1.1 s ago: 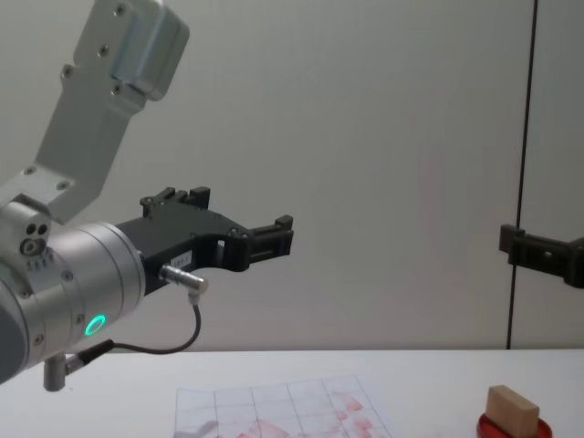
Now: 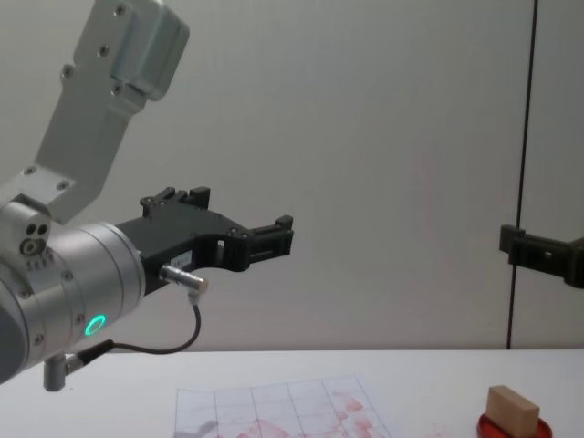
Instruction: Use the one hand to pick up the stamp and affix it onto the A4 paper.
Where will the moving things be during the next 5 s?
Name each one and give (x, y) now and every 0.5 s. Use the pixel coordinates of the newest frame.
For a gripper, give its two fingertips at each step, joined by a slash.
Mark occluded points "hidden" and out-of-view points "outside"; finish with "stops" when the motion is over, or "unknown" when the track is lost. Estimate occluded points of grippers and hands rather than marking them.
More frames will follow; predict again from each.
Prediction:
wooden stamp: (512, 412) (512, 412) (512, 412) (512, 412) (512, 412) (499, 405) (468, 386) (436, 368) (411, 371) (389, 390) (368, 408)
right gripper: (506, 237)/(582, 224) (506, 262)/(582, 247) (500, 332)/(579, 314) (493, 383)/(565, 365) (498, 400)/(544, 388) (489, 403)/(519, 394) (458, 385)/(485, 376) (427, 366)/(452, 358) (402, 370)/(426, 362) (380, 388)/(404, 381) (359, 407)/(381, 399)

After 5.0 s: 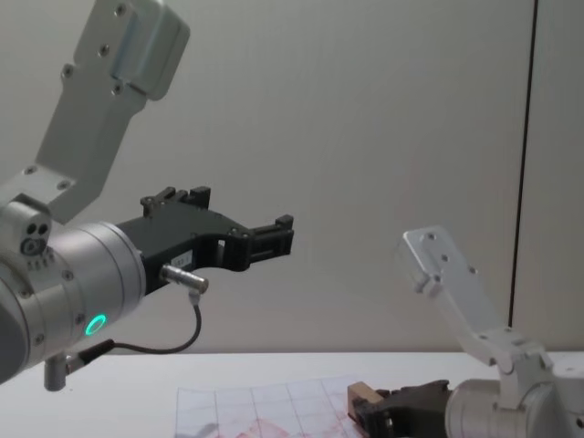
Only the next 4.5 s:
wooden stamp: (368, 408) (372, 411) (391, 392) (435, 342) (478, 291) (534, 344) (536, 387) (527, 414) stops
white grid paper: (282, 417) (285, 419) (289, 419) (292, 416) (296, 413) stops
right gripper: (359, 407)/(381, 399) (363, 412)/(385, 403) (383, 393)/(406, 386) (427, 341)/(450, 336) (471, 289)/(495, 286) (525, 343)/(549, 339) (527, 387)/(552, 381) (510, 408)/(548, 400) (515, 361)/(566, 350) (519, 314)/(582, 300)

